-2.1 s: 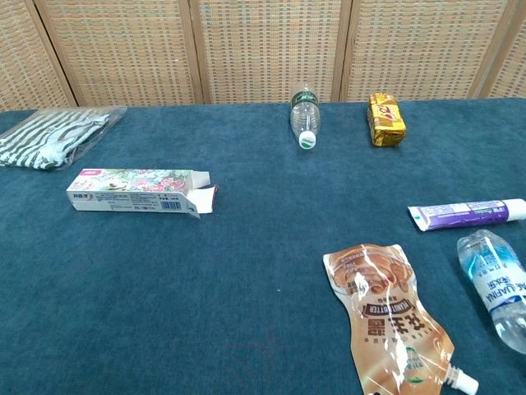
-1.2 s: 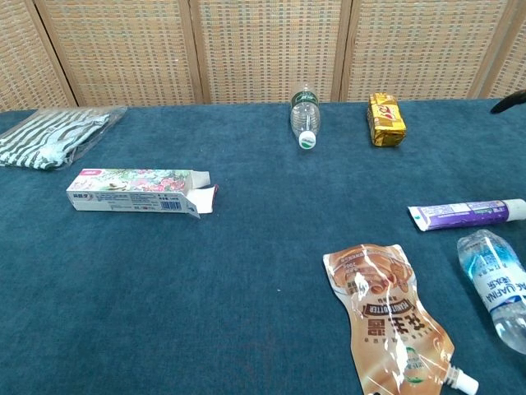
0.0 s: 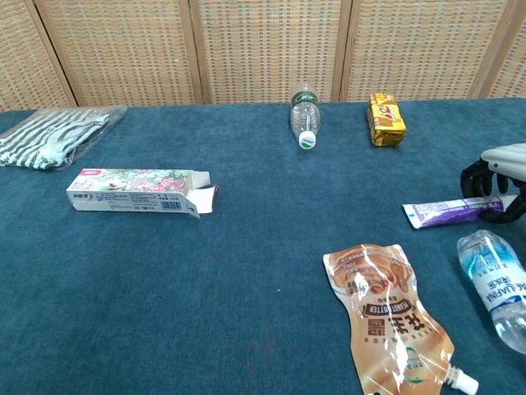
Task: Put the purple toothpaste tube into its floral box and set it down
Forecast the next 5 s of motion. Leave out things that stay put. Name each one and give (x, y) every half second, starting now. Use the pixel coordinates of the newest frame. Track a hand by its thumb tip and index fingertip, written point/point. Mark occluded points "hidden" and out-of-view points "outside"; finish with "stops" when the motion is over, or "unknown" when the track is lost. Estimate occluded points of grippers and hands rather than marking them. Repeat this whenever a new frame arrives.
purple toothpaste tube: (463, 211) (459, 185) (480, 164) (489, 161) (499, 157) (502, 151) (500, 127) (496, 91) (494, 83) (500, 83) (508, 79)
floral toothpaste box: (138, 191) (138, 191) (138, 191) (138, 191) (136, 194) (150, 175) (209, 127) (293, 102) (340, 107) (358, 95) (356, 86)
left robot hand: outside outside (38, 178)/(91, 95) (130, 222)/(183, 159) (129, 217)/(169, 166) (142, 197)/(173, 157) (196, 148)/(234, 107) (276, 122)/(321, 81) (323, 128)/(366, 84) (341, 117)/(382, 71) (340, 109)/(380, 63)
right robot hand: (480, 216)/(467, 198) (478, 191)/(465, 174) (500, 169)/(487, 151) (512, 165)/(501, 148) (522, 160)/(512, 142) (524, 154)/(518, 136) (524, 130)/(520, 111) (524, 93)/(521, 74) (524, 85)/(519, 66) (524, 91)/(519, 72) outside

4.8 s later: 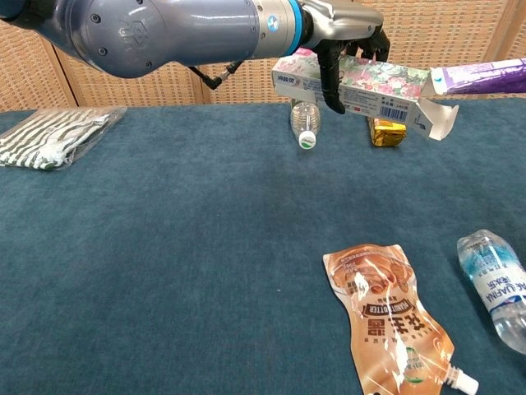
purple toothpaste tube: (505, 77) (512, 83) (495, 82) (482, 79) (477, 81) (474, 80) (478, 77) (472, 72) hidden hidden hidden
floral toothpaste box: (359, 89) (351, 81) (355, 84) (367, 85) (378, 89) (393, 92) (403, 100) (422, 92) (420, 85) (408, 71) (349, 96)
left robot hand: (343, 112)/(384, 66) (336, 105)/(375, 58) (339, 108)/(378, 61) (353, 111)/(388, 63) (363, 114)/(393, 66) (381, 120)/(398, 67) (397, 129)/(394, 78) (418, 121)/(408, 71) (420, 110)/(401, 65) (413, 95)/(387, 56) (342, 124)/(344, 72)
right robot hand: outside outside (524, 86)/(519, 66) (516, 84)/(507, 63) (505, 86)/(496, 63) (501, 84)/(490, 63) (505, 81)/(491, 60) (511, 68)/(488, 49) outside outside outside

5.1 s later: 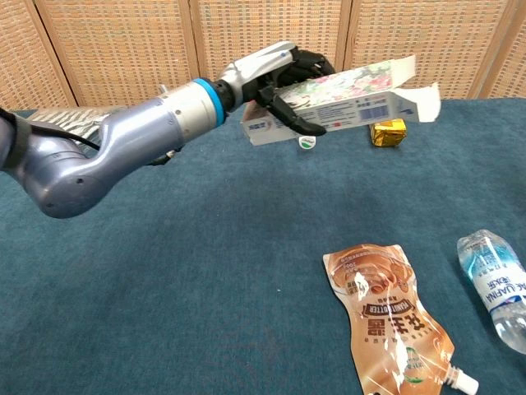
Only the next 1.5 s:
floral toothpaste box: (335, 103) (237, 171) (219, 196) (220, 202)
left robot hand: (325, 132)/(334, 77) (229, 191)/(248, 149) (198, 192)/(227, 134) (79, 171)/(112, 86)

